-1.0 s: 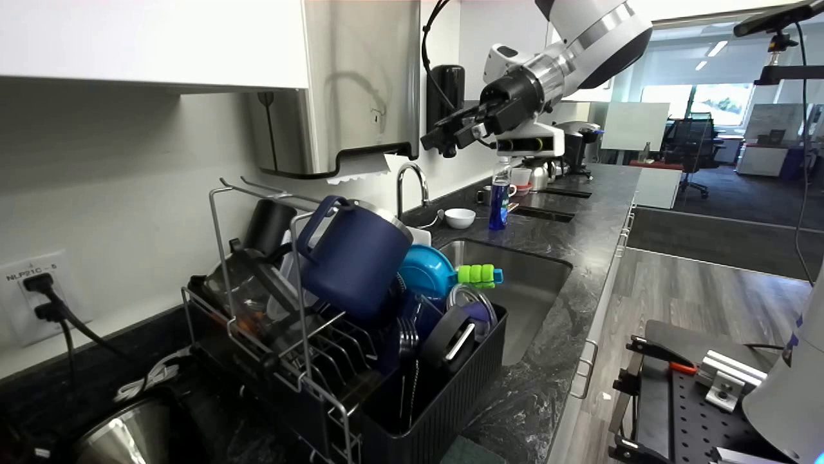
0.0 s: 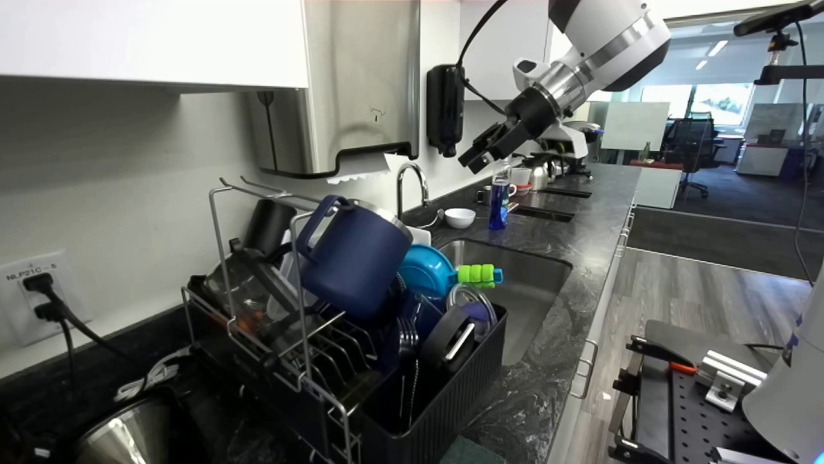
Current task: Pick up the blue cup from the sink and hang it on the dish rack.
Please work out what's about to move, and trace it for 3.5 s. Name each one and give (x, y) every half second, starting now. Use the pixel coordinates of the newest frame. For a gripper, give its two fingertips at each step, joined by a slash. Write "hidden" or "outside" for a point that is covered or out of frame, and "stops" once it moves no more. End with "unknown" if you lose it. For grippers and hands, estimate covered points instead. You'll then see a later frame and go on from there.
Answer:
gripper: (461, 163)/(471, 170) (477, 194)/(482, 200) (491, 214)/(490, 222) (500, 219)/(494, 229) (502, 217)/(492, 230) (526, 254)/(517, 270) (534, 256)/(526, 273) (509, 221)/(500, 237)

